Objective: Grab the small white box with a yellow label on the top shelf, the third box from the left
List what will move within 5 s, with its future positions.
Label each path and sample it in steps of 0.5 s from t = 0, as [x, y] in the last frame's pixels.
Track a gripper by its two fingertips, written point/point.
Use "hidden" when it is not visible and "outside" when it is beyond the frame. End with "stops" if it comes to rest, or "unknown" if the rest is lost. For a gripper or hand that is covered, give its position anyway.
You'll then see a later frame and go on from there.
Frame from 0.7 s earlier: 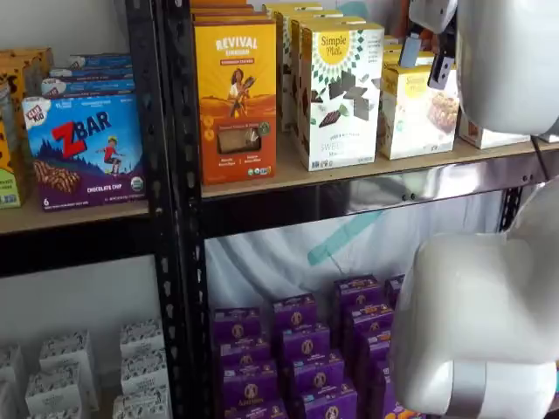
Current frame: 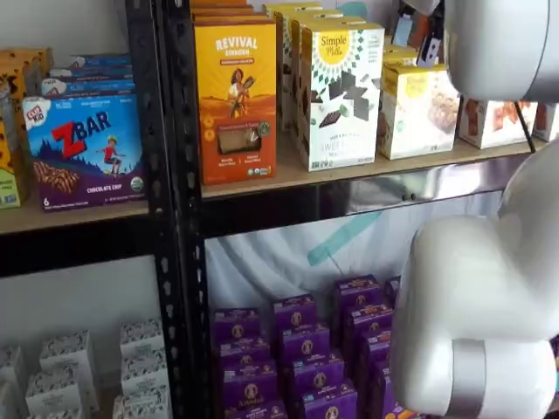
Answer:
robot gripper: [399, 45]/[425, 67] [399, 55]/[425, 78] [399, 65]/[424, 89] [399, 74]/[424, 100] [401, 81]/[425, 107] [404, 84]/[421, 107] [404, 86]/[419, 106] stops

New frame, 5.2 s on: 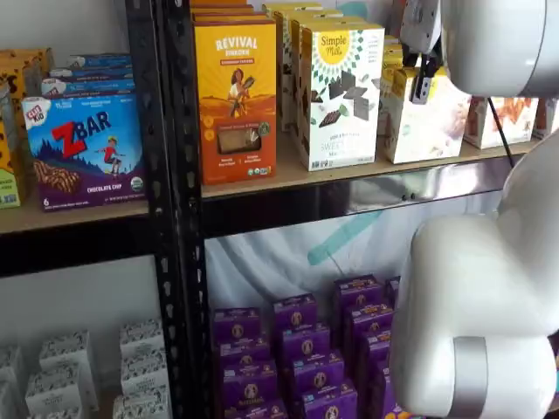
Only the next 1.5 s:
robot gripper: [408, 87]/[418, 104] [409, 86]/[419, 101] [411, 82]/[422, 98] [415, 80]/[427, 97]

